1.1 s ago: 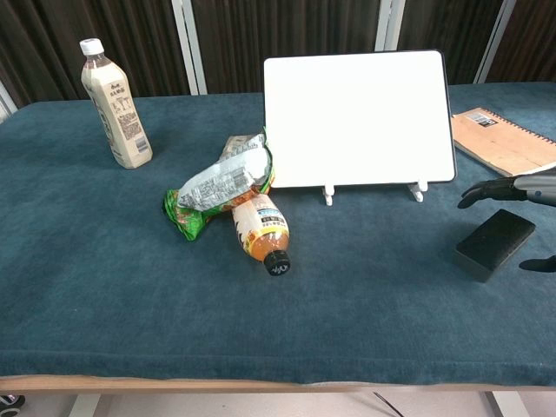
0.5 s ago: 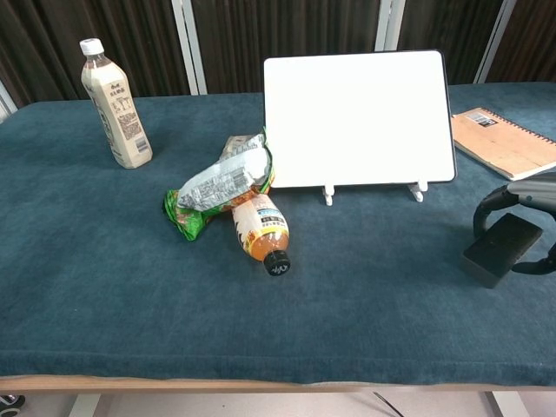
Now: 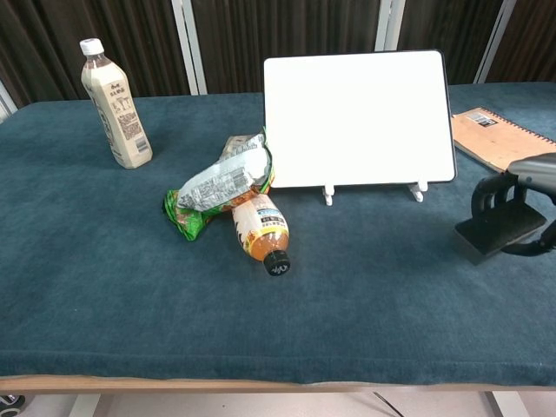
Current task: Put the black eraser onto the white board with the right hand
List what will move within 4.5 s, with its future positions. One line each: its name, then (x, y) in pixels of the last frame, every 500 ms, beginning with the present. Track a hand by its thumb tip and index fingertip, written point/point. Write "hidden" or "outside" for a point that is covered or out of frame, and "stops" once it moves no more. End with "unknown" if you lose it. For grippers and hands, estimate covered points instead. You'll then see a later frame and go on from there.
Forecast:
black eraser: (500, 232) (447, 135) (398, 93) (385, 106) (391, 110) (399, 113) (403, 112) stops
right robot hand: (503, 249)/(476, 218) (448, 156)/(430, 123) (404, 111)/(388, 80) (385, 125)/(375, 93) (390, 128)/(379, 93) (398, 130)/(374, 75) (407, 131)/(378, 67) (418, 130)/(387, 60) (430, 124)/(399, 48) outside

